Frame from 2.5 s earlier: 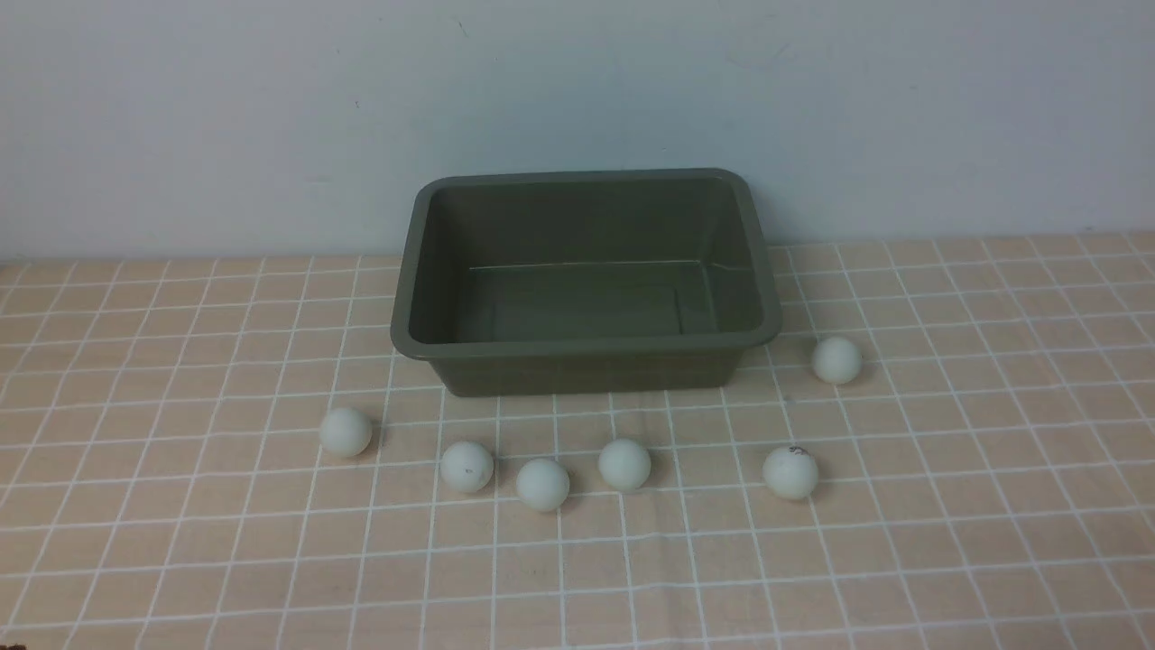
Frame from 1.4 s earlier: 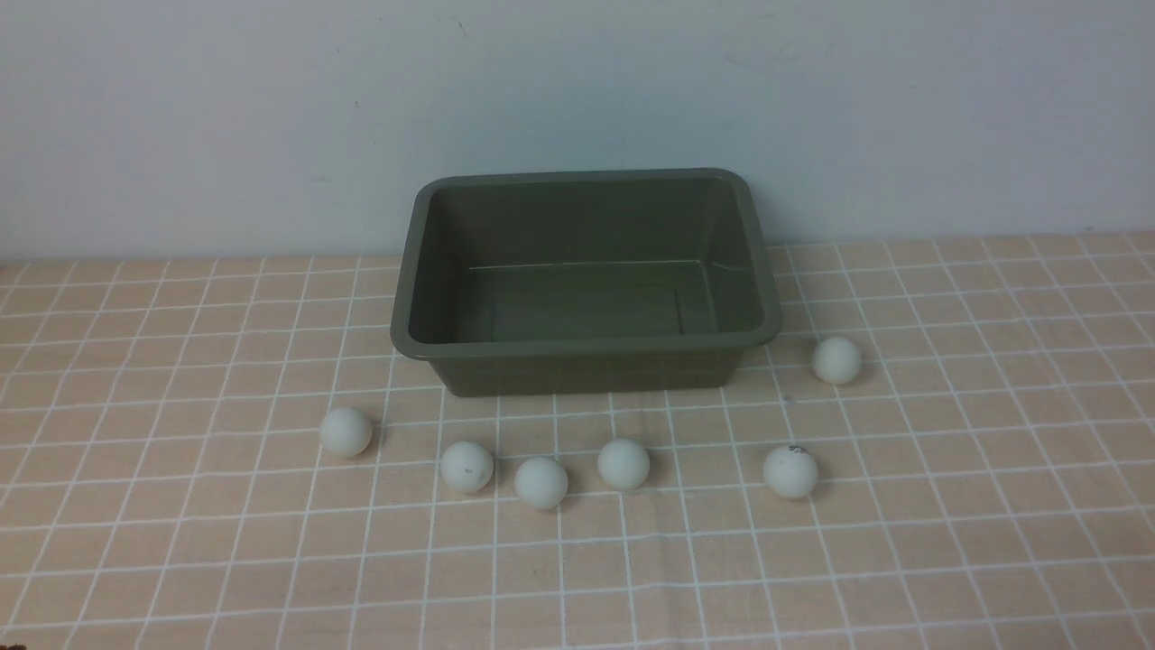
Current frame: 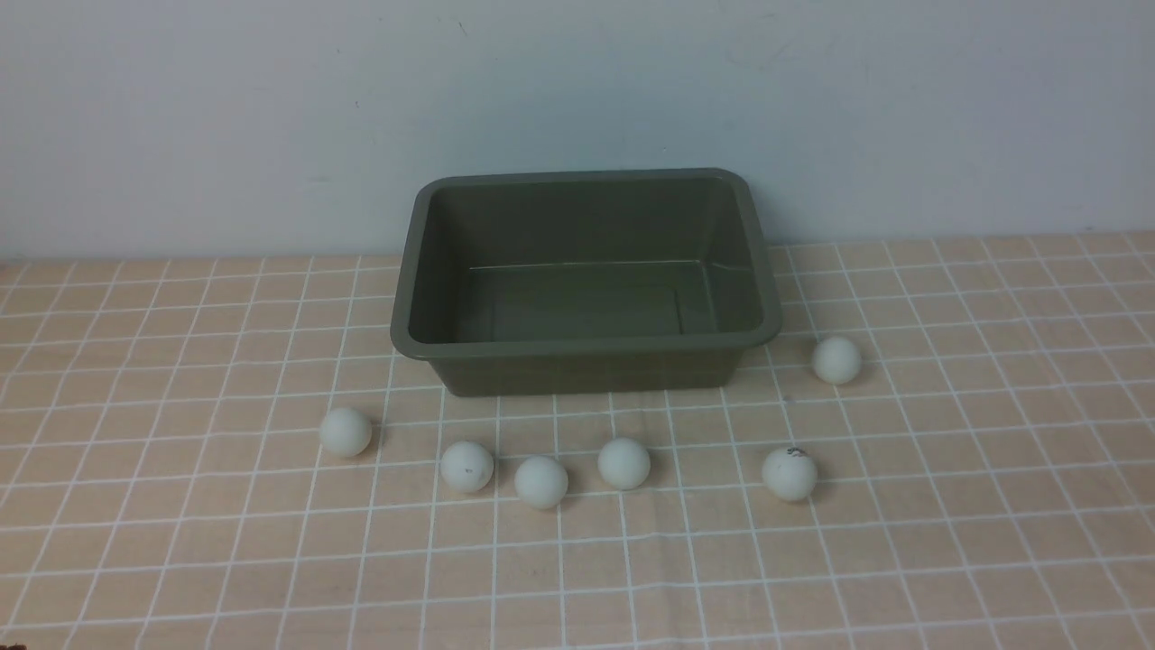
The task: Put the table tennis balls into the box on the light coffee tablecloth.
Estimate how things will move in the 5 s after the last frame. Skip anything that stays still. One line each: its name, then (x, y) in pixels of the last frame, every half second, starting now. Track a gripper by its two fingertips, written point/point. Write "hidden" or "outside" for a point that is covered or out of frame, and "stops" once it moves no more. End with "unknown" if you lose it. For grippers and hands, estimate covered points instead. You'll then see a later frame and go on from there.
white table tennis ball: (345, 432) (345, 432) (345, 432) (345, 432) (345, 432) (345, 432) (345, 432) (345, 432) hidden hidden (466, 282)
robot's left gripper: outside outside (0, 573)/(0, 573) (68, 567)/(68, 567) (38, 422)/(96, 441) (156, 379)/(210, 392) (258, 358)/(297, 372) (319, 374)/(363, 402) (326, 417)/(366, 443) (360, 325)/(395, 339) (451, 260)/(487, 277)

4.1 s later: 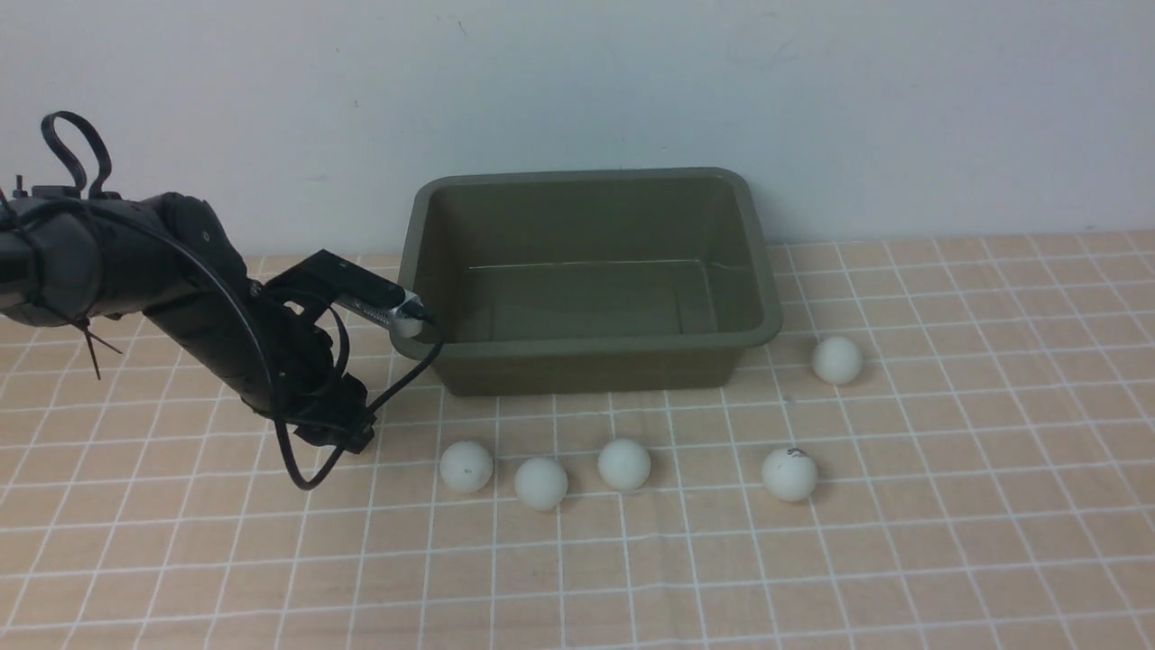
white table tennis ball: hidden hidden (481, 300) (528, 355) (530, 355) (532, 354) hidden (523, 354) (531, 354) hidden (503, 358)
white table tennis ball: (466, 466) (466, 466) (466, 466) (466, 466) (466, 466) (466, 466) (466, 466) hidden (540, 264) (606, 316) (687, 260)
robot's left gripper: (329, 420)/(362, 440) (378, 279)/(413, 292) (442, 243)/(483, 260) (365, 116)/(369, 116) (330, 471)/(330, 471) (406, 434)/(441, 458) (435, 454)/(479, 477) (454, 458)/(492, 479) (517, 235)/(556, 258) (468, 200)/(511, 212) (491, 203)/(493, 204)

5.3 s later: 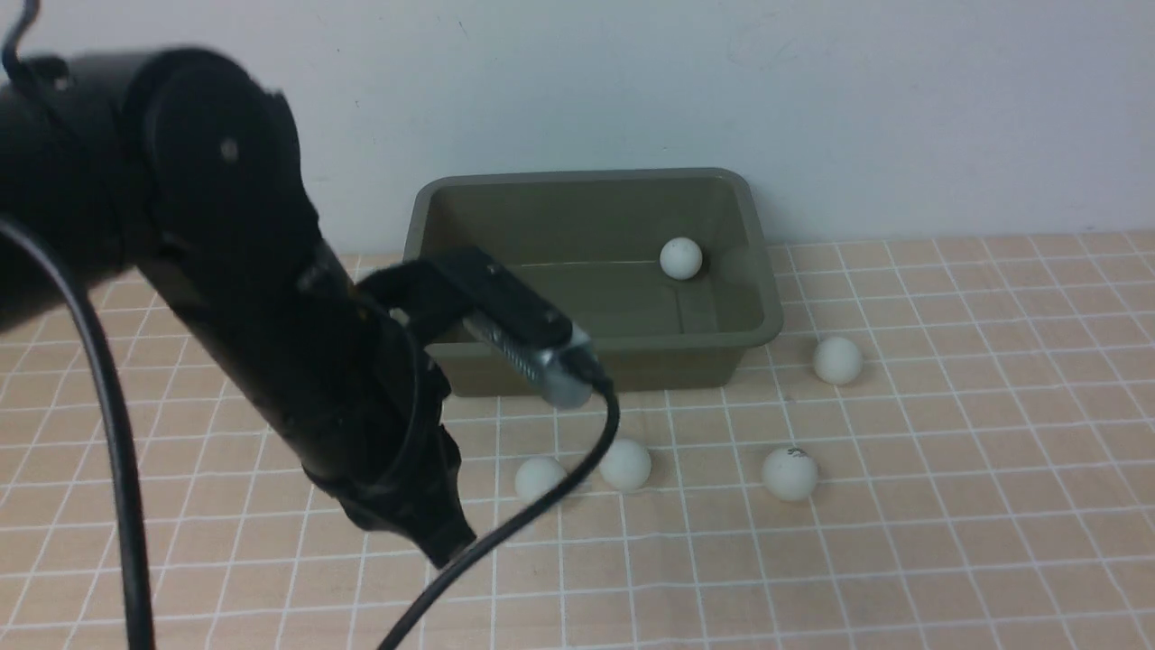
white table tennis ball: (680, 258) (680, 256) (685, 256) (689, 256) (689, 256) (689, 256) (689, 256) (689, 256) (689, 256) (692, 262) (696, 279)
white table tennis ball: (541, 482) hidden hidden hidden (536, 307) (601, 281) (630, 265) stops
robot's left gripper: (445, 525)/(445, 526) (527, 464)/(550, 485) (531, 460)/(574, 490) (548, 411)/(587, 440) (509, 219)/(547, 244) (515, 183)/(567, 194) (601, 303)/(615, 307) (548, 441)/(570, 458) (589, 417)/(641, 459) (621, 436)/(661, 470) (682, 312)/(717, 342)

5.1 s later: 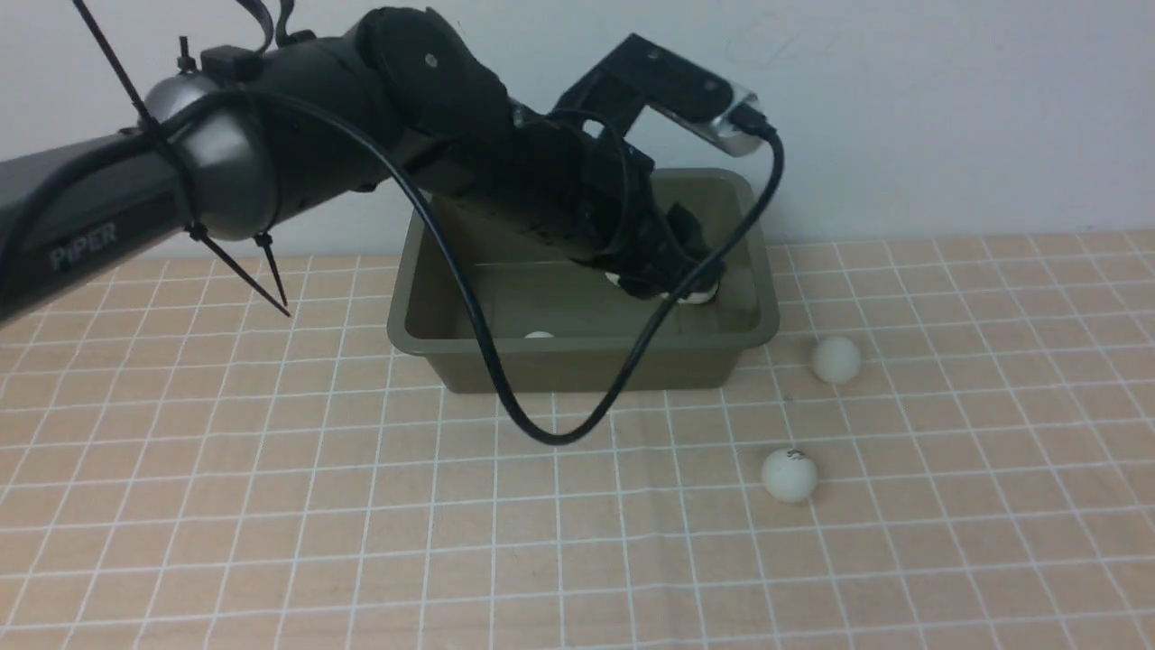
white table tennis ball: (697, 283) (691, 303) (693, 311) (688, 298) stops
white table tennis ball: hidden (534, 285) (478, 267) stops
white table tennis ball: (836, 359) (836, 359) (836, 359) (836, 359) (836, 359) (836, 359) (836, 359) (836, 359) (836, 359) hidden (693, 253)
robot's left gripper: (674, 251)/(710, 279) (521, 234)/(564, 257) (351, 134)/(364, 139) (139, 160)/(139, 160) outside outside outside (0, 547)/(0, 547) (12, 550)/(12, 550) stops
robot's right gripper: outside outside outside outside (1135, 542)/(1135, 542) (1004, 294)/(1004, 294) (885, 289)/(892, 283) (837, 334)/(885, 312) (816, 364)/(860, 339) (835, 253)/(869, 234) (686, 259)/(711, 240)

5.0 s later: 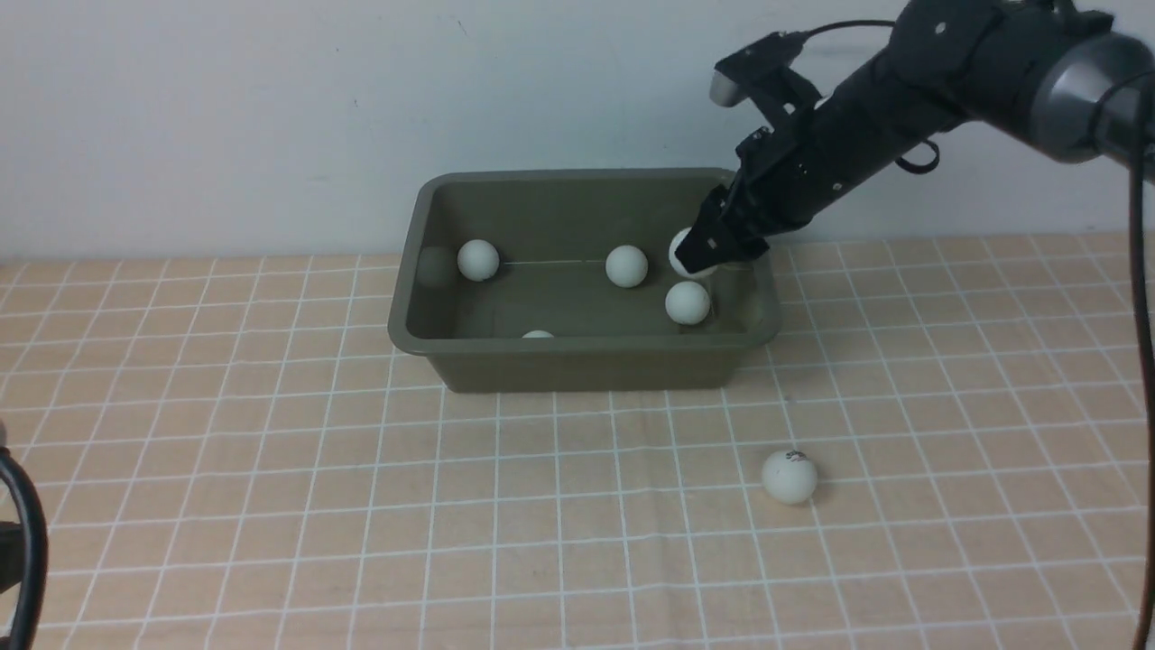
white table tennis ball: (693, 253) hidden (594, 352) (587, 350) stops
white table tennis ball: (789, 473) (789, 473) (789, 473) (789, 473) (789, 473) (792, 450) (751, 347) (664, 253) (616, 277) (567, 302) (552, 305)
robot's left gripper: (15, 550)/(15, 550) (15, 550)/(15, 550) (20, 572)/(20, 572) (22, 564)/(22, 564) (37, 567)/(37, 567) (51, 570)/(51, 570) (54, 571)/(54, 571) (54, 571)/(54, 571) (55, 571)/(55, 571) (55, 567)/(55, 567) (57, 557)/(57, 557)
robot's right gripper: (686, 259)/(711, 240) (736, 88)/(778, 58) (847, 108)/(847, 108) (850, 416)/(855, 413) (772, 463)/(829, 436) (771, 491)/(821, 466) (780, 335)/(818, 307) (639, 265)/(670, 245) (814, 23)/(851, 8) outside outside

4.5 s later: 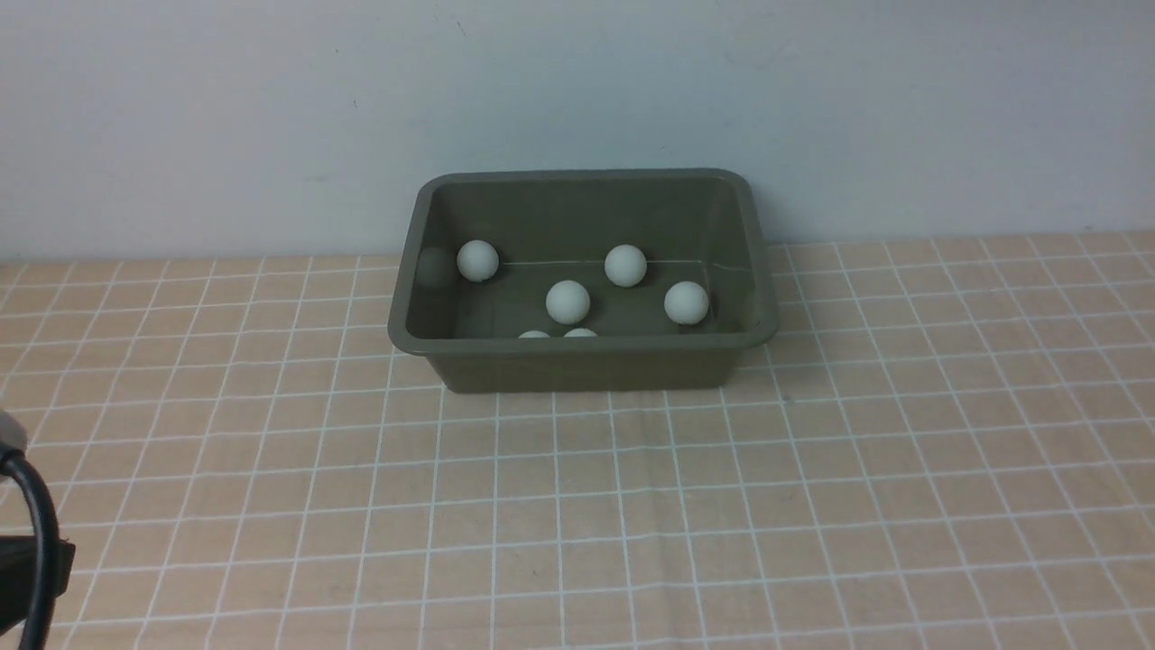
white table tennis ball: (567, 302) (552, 305) (537, 309) (540, 320) (563, 318) (583, 317) (596, 315) stops
robot's left gripper: (55, 567)/(55, 567) (57, 557)/(57, 557) (72, 548)/(72, 548) (117, 553)/(117, 553) (143, 554)/(143, 554) (143, 572)/(143, 572) outside (18, 578)/(18, 578) outside outside outside

